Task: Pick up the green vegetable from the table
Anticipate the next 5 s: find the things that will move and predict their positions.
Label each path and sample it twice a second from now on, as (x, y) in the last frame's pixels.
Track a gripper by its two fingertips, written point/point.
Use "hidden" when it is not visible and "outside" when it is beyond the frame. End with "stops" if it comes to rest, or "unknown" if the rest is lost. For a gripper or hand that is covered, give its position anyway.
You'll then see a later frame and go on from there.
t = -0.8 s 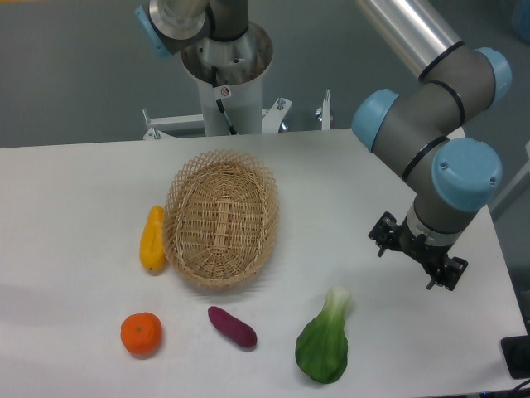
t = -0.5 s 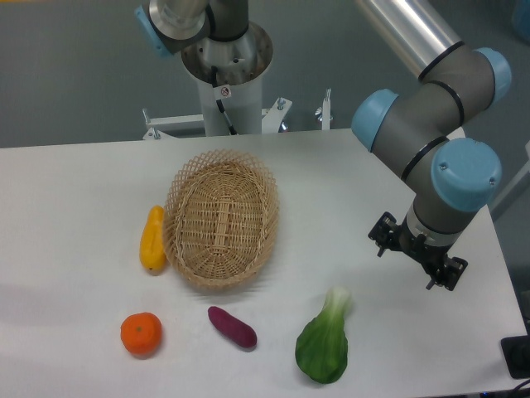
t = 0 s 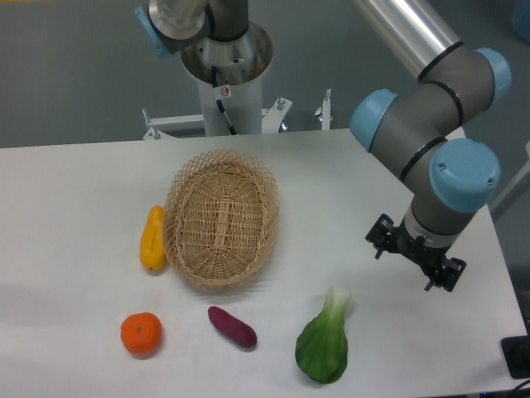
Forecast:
gripper: (426, 284)/(381, 255) (400, 286)/(355, 259) (342, 290)/(300, 264) (344, 305)/(302, 281) (344, 311)/(302, 287) (346, 314)/(305, 290) (353, 307)/(312, 284) (357, 322)/(316, 299) (343, 323)/(304, 300) (342, 322)/(312, 304) (329, 310)/(328, 310)

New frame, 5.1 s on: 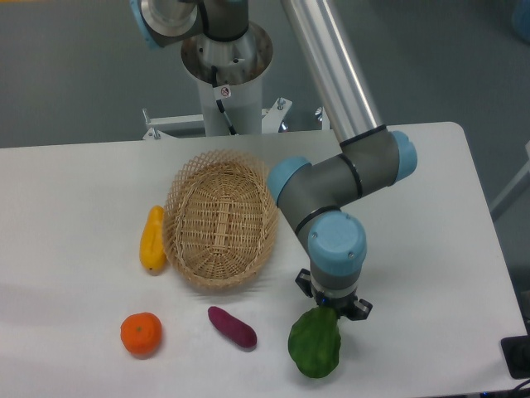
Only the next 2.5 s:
green bok choy: (318, 332) (335, 329) (373, 321) (389, 315) (400, 310) (408, 306)
gripper: (330, 308)/(330, 308) (343, 305)/(343, 305) (382, 301)/(381, 301) (408, 286)/(408, 285) (415, 283)/(413, 282) (420, 282)/(418, 281)

